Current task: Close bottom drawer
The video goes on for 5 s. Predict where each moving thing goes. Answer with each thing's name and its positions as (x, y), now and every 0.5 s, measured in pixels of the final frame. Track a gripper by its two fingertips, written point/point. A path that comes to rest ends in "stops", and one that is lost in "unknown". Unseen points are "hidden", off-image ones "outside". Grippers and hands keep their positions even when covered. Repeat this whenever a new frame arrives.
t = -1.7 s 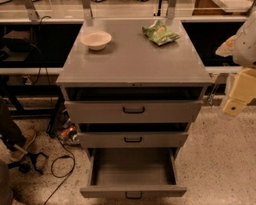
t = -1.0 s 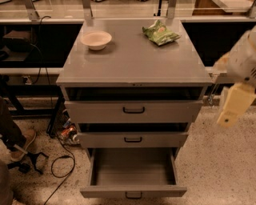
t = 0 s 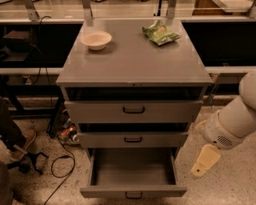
robot gripper with yellow fingers: (195, 177)/(191, 173) (177, 185)/(173, 182) (166, 192)/(163, 188) (160, 195)/(158, 191) (158, 194)/(157, 190) (160, 192)/(158, 188) (161, 195)/(159, 191) (161, 200)/(160, 196) (161, 201)/(159, 197) (159, 201)/(157, 197) (156, 196)/(155, 192)

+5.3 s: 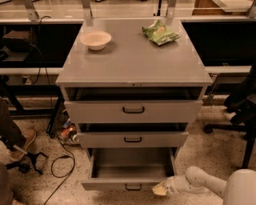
gray drawer with black handle: (133, 169) (133, 168) (133, 167) (133, 164) (133, 163) (133, 161) (132, 159) (132, 157) stops
robot gripper with yellow fingers: (154, 193)/(153, 189) (153, 192)/(152, 188) (151, 190)/(150, 186) (147, 183)/(146, 181) (146, 181)/(146, 178) (146, 177)/(146, 175) (145, 174)/(145, 172) (144, 168)/(145, 166) (144, 163)/(145, 161) (144, 160)/(145, 158) (144, 160)/(145, 158)

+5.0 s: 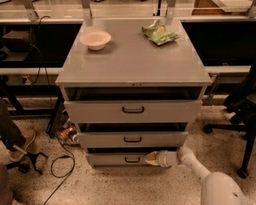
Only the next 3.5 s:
robot gripper with yellow fingers: (144, 160)/(145, 158) (144, 160)/(145, 158) (144, 160)/(145, 158) (144, 164)/(145, 158) (143, 174)/(145, 157) (142, 168)/(144, 157) (147, 163)/(147, 160) (162, 162)/(163, 159)

